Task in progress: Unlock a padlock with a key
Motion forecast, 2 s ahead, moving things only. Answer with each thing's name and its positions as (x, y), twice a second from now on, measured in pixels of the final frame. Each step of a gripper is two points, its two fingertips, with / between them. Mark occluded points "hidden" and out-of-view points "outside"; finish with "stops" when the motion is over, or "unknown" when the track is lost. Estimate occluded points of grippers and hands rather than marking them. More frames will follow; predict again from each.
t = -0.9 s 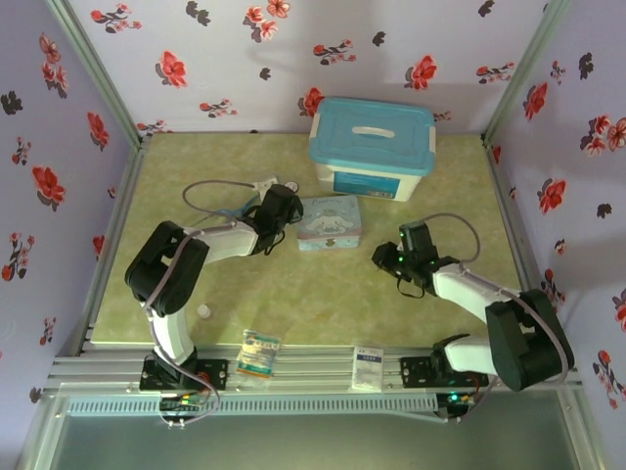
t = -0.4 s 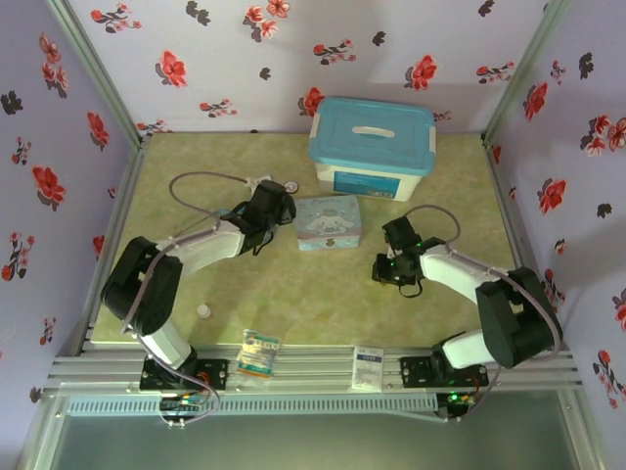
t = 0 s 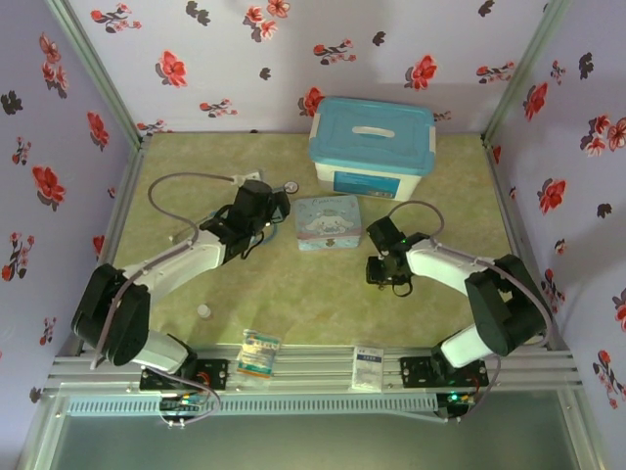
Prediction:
robot's left gripper: (262, 198)/(280, 193) (248, 207)/(274, 200) (175, 232)/(213, 227) (161, 230)/(195, 222) (161, 221)/(196, 214)
robot's right gripper: (375, 278)/(388, 279) (373, 267)/(406, 267) (432, 229)/(467, 239) (431, 223)/(463, 233) (427, 216)/(460, 225)

